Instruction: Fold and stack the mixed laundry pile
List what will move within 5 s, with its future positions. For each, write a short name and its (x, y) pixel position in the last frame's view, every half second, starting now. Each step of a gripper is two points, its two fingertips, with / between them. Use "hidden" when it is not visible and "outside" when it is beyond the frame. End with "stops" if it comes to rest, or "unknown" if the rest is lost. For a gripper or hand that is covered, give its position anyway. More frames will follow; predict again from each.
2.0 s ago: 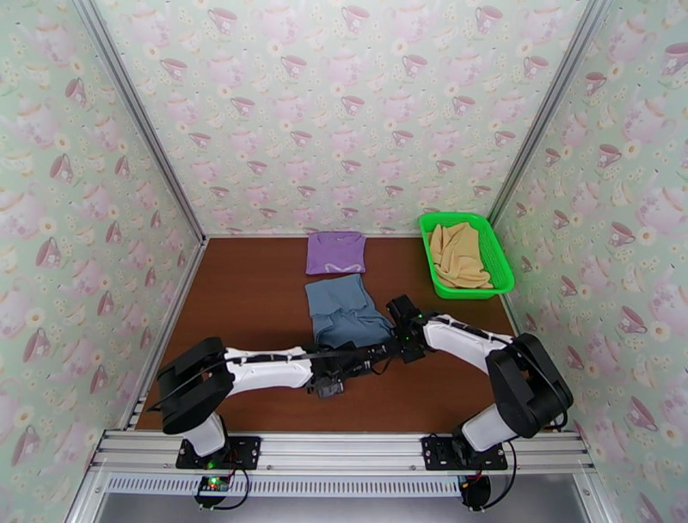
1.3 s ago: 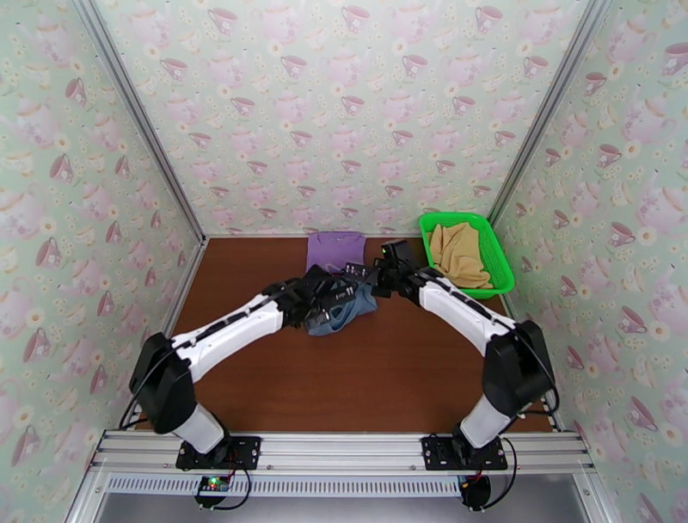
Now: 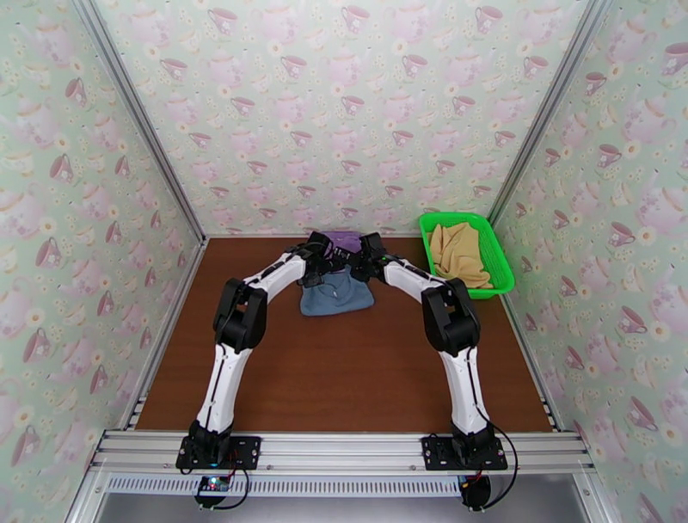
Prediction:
blue shirt: (337, 291) (337, 291) (337, 291) (337, 291) (337, 291) (338, 291) (335, 242) (335, 246) stops
left gripper: (348, 263)/(349, 266) (332, 270)/(331, 278) (316, 278)/(313, 290) (321, 291)/(318, 302) (321, 296)/(320, 302) (318, 294)/(318, 297) (313, 239)/(313, 243) (315, 242)/(315, 246) (320, 246)/(319, 256) (260, 209)/(290, 217) (267, 237)/(289, 244)
right gripper: (351, 266)/(351, 269) (357, 272)/(358, 279) (363, 278)/(365, 290) (356, 286)/(358, 298) (355, 291)/(356, 297) (358, 289)/(358, 292) (356, 243)/(356, 246) (357, 248)/(357, 251) (357, 246)/(359, 256) (405, 230)/(430, 229) (439, 251)/(456, 248)

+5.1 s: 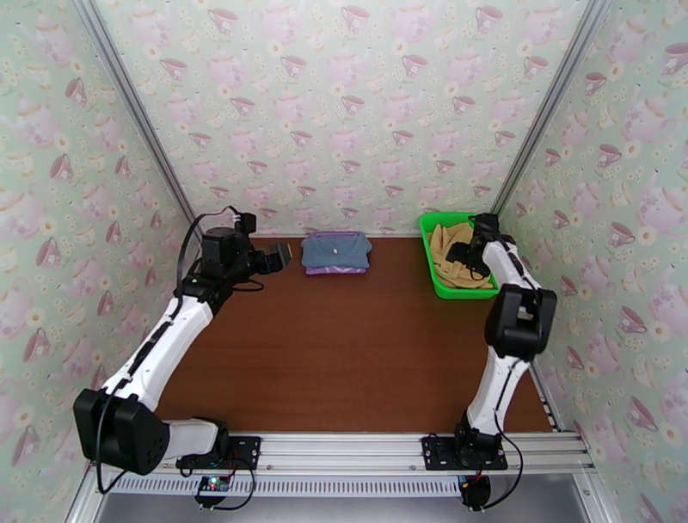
yellow garment: (459, 257) (459, 257) (461, 248) (444, 240) (340, 288) (346, 327) (347, 327) (347, 327) (338, 324) (327, 321) (324, 315)
left gripper: (273, 246)/(290, 253) (288, 258)/(303, 265) (290, 260)/(305, 265) (276, 260)/(293, 265) (251, 275)/(268, 278) (259, 299)/(271, 303) (279, 306)/(284, 314) (299, 314)/(297, 324) (304, 300)/(302, 308) (304, 282)/(304, 286) (303, 268)/(304, 271)
right gripper: (445, 257)/(458, 254) (442, 268)/(454, 267) (454, 246)/(456, 247) (446, 210)/(448, 213) (353, 258)/(354, 261) (358, 319)/(359, 322) (366, 322)/(370, 322) (375, 325)/(382, 322) (355, 346)/(365, 341) (328, 371)/(341, 365) (323, 372)/(338, 366)

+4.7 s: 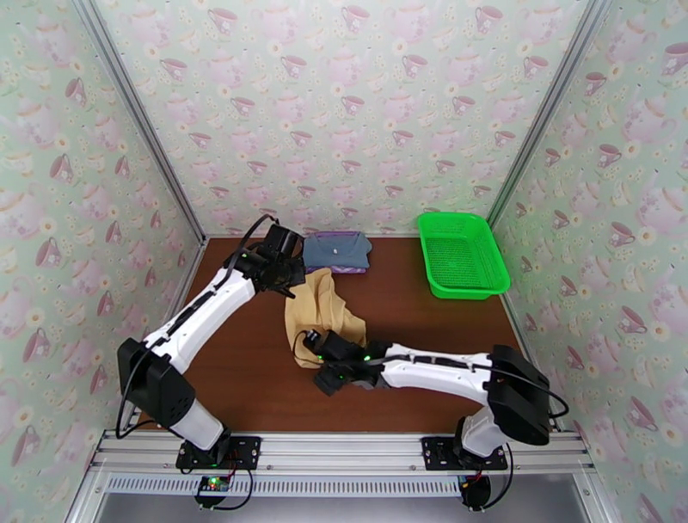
yellow garment: (323, 320) (326, 312) (329, 304) (324, 304) (322, 308) (321, 309) (320, 307) (321, 313) (329, 335) (335, 343) (339, 340)
left gripper: (304, 274)/(305, 278) (302, 263)/(304, 267) (300, 252)/(302, 255) (301, 246)/(303, 249) (301, 246)/(303, 249) (301, 245)/(303, 249) (294, 244)/(296, 248) (273, 250)/(275, 254) (239, 270)/(241, 274) (225, 282)/(228, 287) (227, 288)/(229, 292)
right gripper: (317, 381)/(331, 374) (328, 366)/(342, 360) (338, 351)/(353, 346) (331, 363)/(354, 351) (307, 384)/(342, 359) (299, 383)/(329, 363) (319, 362)/(333, 355) (357, 343)/(360, 341) (397, 333)/(399, 329) (412, 318)/(413, 312) (423, 323)/(426, 312)

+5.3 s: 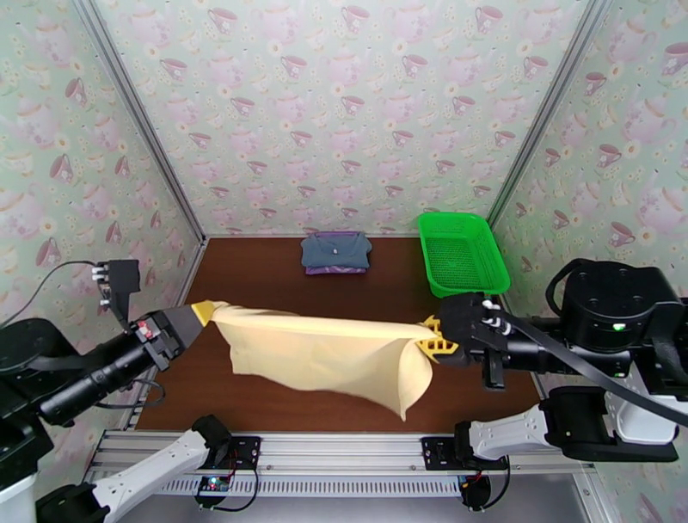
yellow garment: (328, 354) (327, 384) (332, 341) (334, 334) (333, 338) (332, 346) (331, 353) (330, 357) (331, 358) (335, 354) (336, 350)
left gripper: (212, 308)/(213, 312) (241, 309)/(243, 313) (273, 293)/(274, 296) (284, 282)/(284, 285) (280, 288)/(280, 291) (274, 313)/(274, 317) (268, 339)/(268, 342) (266, 349)/(266, 352) (269, 352)/(269, 355) (273, 355)/(273, 359) (272, 360)/(272, 363)
right gripper: (416, 341)/(419, 329) (394, 337)/(397, 333) (376, 286)/(378, 283) (368, 278)/(370, 275) (369, 294)/(371, 292) (366, 335)/(368, 334) (363, 375)/(366, 375) (360, 398)/(362, 398) (350, 377)/(353, 377) (354, 356)/(357, 356) (361, 347)/(364, 348)

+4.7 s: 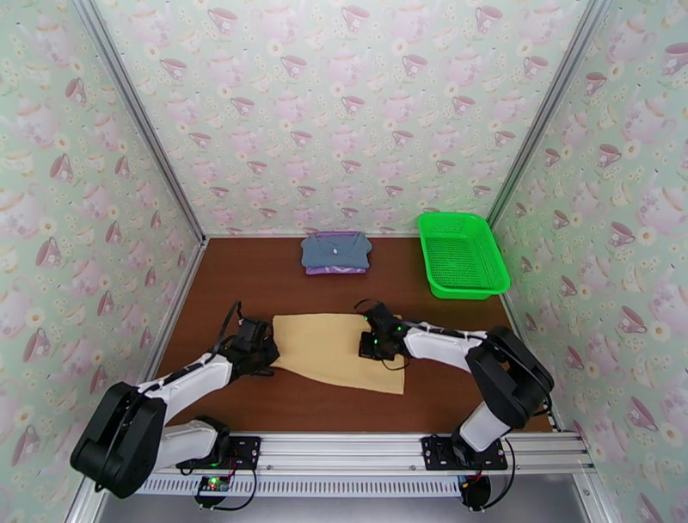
yellow garment: (338, 351) (334, 349) (332, 350) (332, 349) (331, 349) (328, 349) (321, 350) (328, 353) (335, 353) (341, 352) (348, 352)
left gripper: (275, 356)/(275, 359) (270, 363)/(270, 366) (270, 365)/(270, 368) (275, 341)/(285, 352) (279, 338)/(287, 347) (283, 337)/(285, 339) (288, 320)/(291, 322) (310, 324)/(312, 326) (322, 325)/(324, 328) (334, 327)/(336, 329) (346, 328)/(348, 330)
right gripper: (360, 352)/(362, 353) (362, 344)/(364, 345) (333, 350)/(335, 351) (332, 349)/(334, 350) (332, 349)/(334, 350) (326, 348)/(328, 349) (313, 348)/(315, 349) (312, 347)/(314, 348) (333, 348)/(335, 350) (353, 350)/(355, 352) (374, 352)/(376, 354)

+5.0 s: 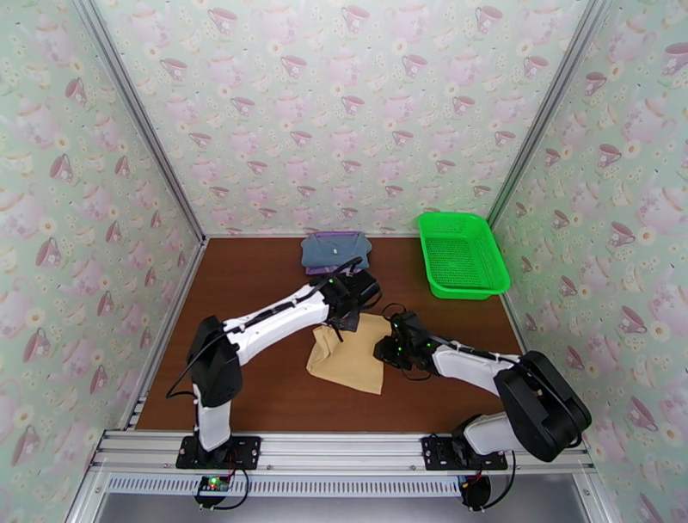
yellow garment: (348, 352) (351, 352) (354, 353) (360, 354) (357, 352) (351, 347) (330, 329) (329, 329) (332, 333) stops
left gripper: (346, 328)/(348, 330) (362, 334)/(364, 336) (377, 339)/(380, 341) (348, 297)/(354, 308) (334, 306)/(338, 318) (323, 325)/(327, 336) (304, 323)/(312, 334) (316, 293)/(315, 306) (319, 306)/(318, 315) (322, 320)/(322, 324) (319, 326)/(319, 329)
right gripper: (374, 352)/(376, 354) (375, 351)/(377, 354) (375, 351)/(377, 353) (381, 355)/(383, 357) (377, 351)/(379, 353) (367, 340)/(370, 342) (334, 302)/(337, 305) (354, 306)/(357, 311) (347, 325)/(354, 326) (341, 345)/(351, 340) (345, 347)/(349, 345)

